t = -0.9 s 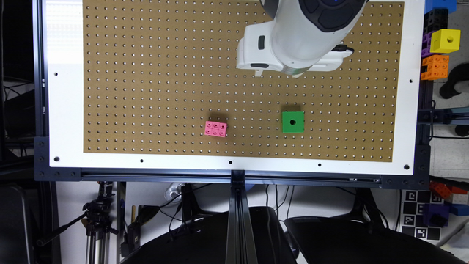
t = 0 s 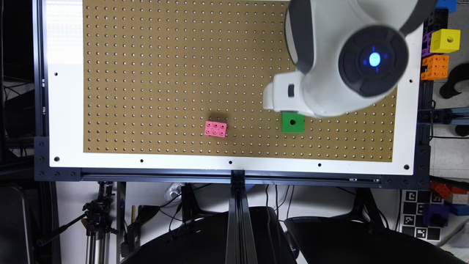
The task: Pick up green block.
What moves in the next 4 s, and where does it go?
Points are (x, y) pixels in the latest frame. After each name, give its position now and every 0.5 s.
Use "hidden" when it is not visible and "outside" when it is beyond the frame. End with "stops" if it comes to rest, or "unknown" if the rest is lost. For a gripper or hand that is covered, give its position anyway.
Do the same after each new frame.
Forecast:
gripper: (300, 107) (303, 119) (297, 119) (295, 119) (294, 122) (293, 122) (293, 122) (297, 122) (303, 121)

